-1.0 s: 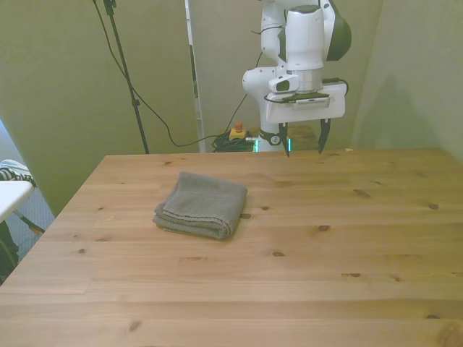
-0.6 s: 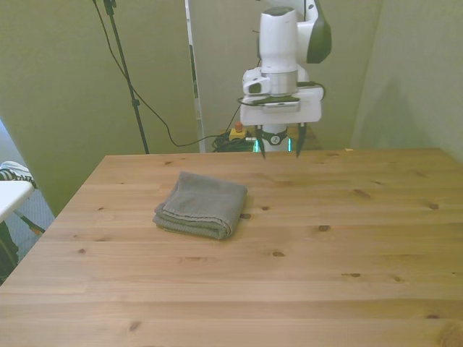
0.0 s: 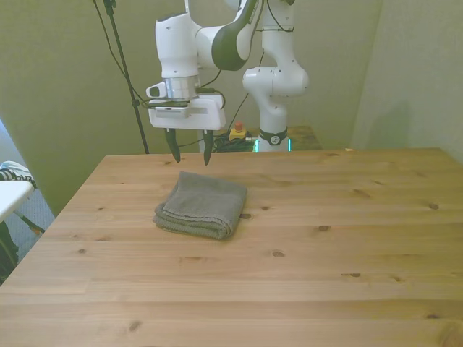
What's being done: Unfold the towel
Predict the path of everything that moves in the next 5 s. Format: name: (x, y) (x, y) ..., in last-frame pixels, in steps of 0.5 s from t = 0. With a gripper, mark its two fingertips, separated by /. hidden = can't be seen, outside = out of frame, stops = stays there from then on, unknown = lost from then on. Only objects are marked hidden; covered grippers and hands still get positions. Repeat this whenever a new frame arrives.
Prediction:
gray towel: (202, 205) (202, 205) (202, 205) (202, 205) (202, 205) (204, 206) (202, 205) (207, 201) (223, 205) (247, 212) (255, 221)
gripper: (180, 159)/(206, 161) (174, 167)/(198, 165) (178, 180)/(201, 172) (180, 183)/(203, 173) (180, 181)/(200, 171) (186, 179)/(198, 174) (186, 177)/(187, 176) (204, 156)/(204, 156) (269, 158)/(269, 158) (301, 172)/(301, 172) (303, 177)/(307, 174)

